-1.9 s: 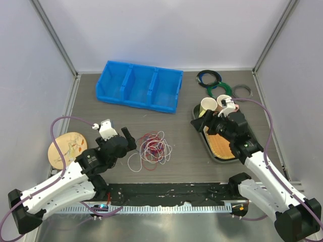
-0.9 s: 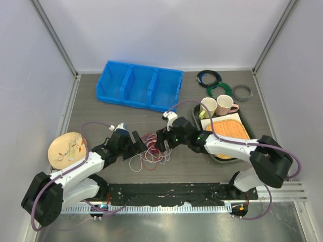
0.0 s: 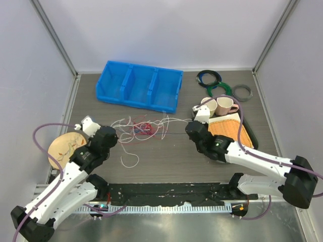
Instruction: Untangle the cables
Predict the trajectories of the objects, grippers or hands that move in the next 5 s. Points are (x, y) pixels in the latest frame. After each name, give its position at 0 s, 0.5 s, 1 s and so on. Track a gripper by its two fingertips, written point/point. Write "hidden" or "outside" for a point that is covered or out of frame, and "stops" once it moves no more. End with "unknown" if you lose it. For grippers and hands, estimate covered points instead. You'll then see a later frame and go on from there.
white cable: (150, 127) (153, 131) (156, 136) (160, 126) (166, 129) (168, 129) (147, 128) (139, 127) (141, 127) (142, 126) (109, 124)
long white cable: (128, 139) (113, 146) (115, 150) (123, 152) (127, 151) (127, 151) (123, 150) stops
short white cable: (158, 128) (160, 138) (161, 147) (165, 142) (170, 140) (172, 141) (155, 140) (148, 138) (152, 144) (161, 141) (192, 144)
red cable: (144, 130) (148, 138) (149, 144) (150, 143) (155, 146) (158, 145) (143, 141) (141, 140) (146, 146) (152, 145) (174, 140)
blue cable: (135, 132) (116, 145) (118, 148) (127, 145) (130, 144) (130, 144) (127, 144) (128, 144) (130, 145) (133, 145) (137, 146)
robot's left gripper: (111, 134)/(112, 134) (89, 139)/(90, 138) (97, 141)/(113, 130) (140, 130)/(154, 132) (160, 126)/(175, 132) (170, 121)/(171, 121) (146, 96)/(146, 96) (141, 98)/(142, 98) (151, 108)/(151, 108) (136, 106)/(137, 106) (98, 108)/(98, 107)
robot's right gripper: (195, 126)/(195, 126) (207, 124)/(207, 124) (192, 128)/(192, 128) (171, 98)/(172, 98) (169, 109)/(169, 109) (175, 110)/(176, 110) (172, 103)/(183, 97) (156, 135)/(162, 121) (148, 139)/(153, 124) (156, 131)/(156, 131) (188, 135)/(189, 135)

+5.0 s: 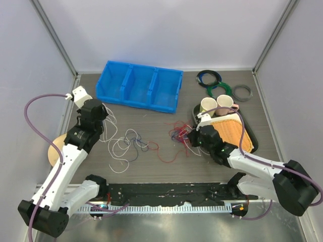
white cable: (108, 124) (124, 108) (115, 79) (109, 70) (114, 73) (117, 77) (117, 82) (117, 84) (118, 86) (117, 87) (117, 89)
short white cable: (193, 144) (186, 153) (184, 153) stops
robot's left gripper: (98, 108)/(98, 108) (111, 91)/(111, 91) (99, 57)/(100, 57) (92, 49)/(92, 49) (101, 61)/(102, 61) (101, 73)/(112, 72) (97, 75)/(113, 79) (95, 74)/(111, 79) (97, 77)/(113, 82) stops
robot's right gripper: (188, 135)/(188, 135) (171, 148)/(180, 142) (173, 140)/(186, 134) (174, 140)/(188, 133) (174, 140)/(187, 133) (174, 141)/(187, 134) (173, 142)/(187, 134) (145, 109)/(160, 99) (124, 80)/(134, 75) (116, 84)/(123, 79) (116, 84)/(121, 81)

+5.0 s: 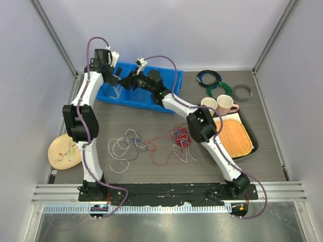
white cable: (117, 89) (118, 89) (127, 78) (122, 82) (121, 82) (120, 82) (117, 82) (114, 80) (115, 85) stops
robot's left gripper: (97, 76)/(112, 83) (98, 80)/(113, 88) (103, 82)/(116, 92) (105, 71)/(121, 76) (108, 67)/(124, 64) (119, 76)/(123, 74) (113, 73)/(114, 73) (106, 64)/(106, 64) (109, 74)/(122, 68) (116, 98)/(134, 92) (106, 152)/(121, 143)
robot's right gripper: (117, 83)/(120, 81) (120, 86)/(121, 86) (132, 72)/(132, 72) (125, 79)/(125, 79) (123, 79)/(123, 79) (122, 86)/(122, 86) (120, 88)/(128, 82) (150, 103)/(162, 96) (177, 124)/(192, 119) (182, 129)/(197, 124) (183, 130)/(196, 125)

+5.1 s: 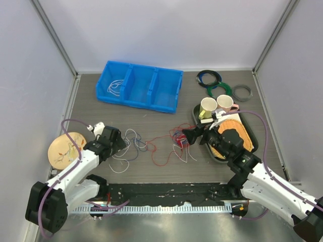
long white cable: (123, 149) (123, 149) (127, 144) (137, 132) (138, 128) (134, 126) (131, 124) (128, 122) (127, 118) (126, 104) (126, 92)
blue cable: (137, 146) (137, 146) (138, 143) (142, 134) (144, 130) (156, 130) (168, 130) (183, 132) (186, 137) (182, 140) (182, 141)
robot's left gripper: (106, 154)/(121, 144) (108, 152)/(116, 147) (117, 141)/(118, 141) (130, 115)/(130, 115) (126, 117)/(126, 117) (122, 120)/(123, 120) (101, 111)/(102, 111) (83, 110)/(84, 110) (93, 99)/(94, 99) (95, 68)/(95, 68) (90, 49)/(91, 49)
robot's right gripper: (183, 130)/(197, 125) (183, 130)/(196, 125) (182, 131)/(195, 126) (151, 150)/(161, 140) (144, 147)/(155, 137) (142, 145)/(149, 136) (158, 140)/(159, 140) (198, 124)/(198, 125) (190, 134)/(201, 133) (179, 139)/(188, 134) (177, 140)/(186, 133)

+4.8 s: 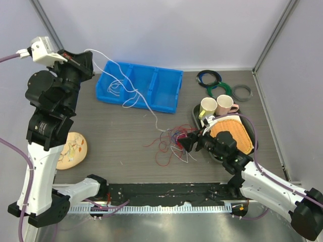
long white cable: (126, 91) (125, 93) (115, 86) (107, 92) (108, 78) (98, 71) (105, 68) (113, 71) (118, 77) (117, 80) (109, 84)
robot's left gripper: (89, 51)/(89, 51) (93, 51)/(93, 50) (82, 53)/(83, 53) (80, 54)/(80, 54) (89, 44)/(89, 44) (72, 24)/(72, 24) (87, 29)/(87, 29) (93, 33)/(94, 33) (105, 61)/(105, 61) (104, 77)/(104, 76) (90, 73)/(90, 73)
robot's right gripper: (178, 140)/(187, 134) (167, 138)/(175, 128) (177, 137)/(177, 137) (180, 126)/(188, 122) (176, 138)/(185, 129) stops

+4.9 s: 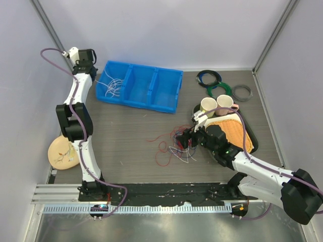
short white cable: (182, 154) (182, 154) (182, 154) (182, 154) (182, 154) (182, 154) (179, 154) (169, 151) (166, 150) stops
red cable: (174, 144) (174, 144) (174, 144) (174, 144) (174, 144) (174, 144) (169, 142) (161, 140) stops
blue cable: (184, 146) (184, 146) (184, 146) (184, 146) (184, 146) (184, 146) (181, 145) (170, 144) (165, 144) stops
robot's left gripper: (89, 73)/(89, 73) (107, 76)/(107, 76) (102, 77)/(116, 70) (116, 89)/(133, 83) (146, 142)/(160, 142) (161, 152)/(165, 152) (145, 141)/(145, 141) (117, 140)/(117, 139) stops
robot's right gripper: (177, 137)/(187, 130) (177, 137)/(187, 130) (176, 137)/(187, 130) (174, 136)/(185, 130) (175, 146)/(187, 142) (177, 141)/(189, 138) (169, 143)/(181, 137) (175, 151)/(188, 147) (175, 152)/(184, 150) (174, 150)/(178, 150) (175, 150)/(175, 149)

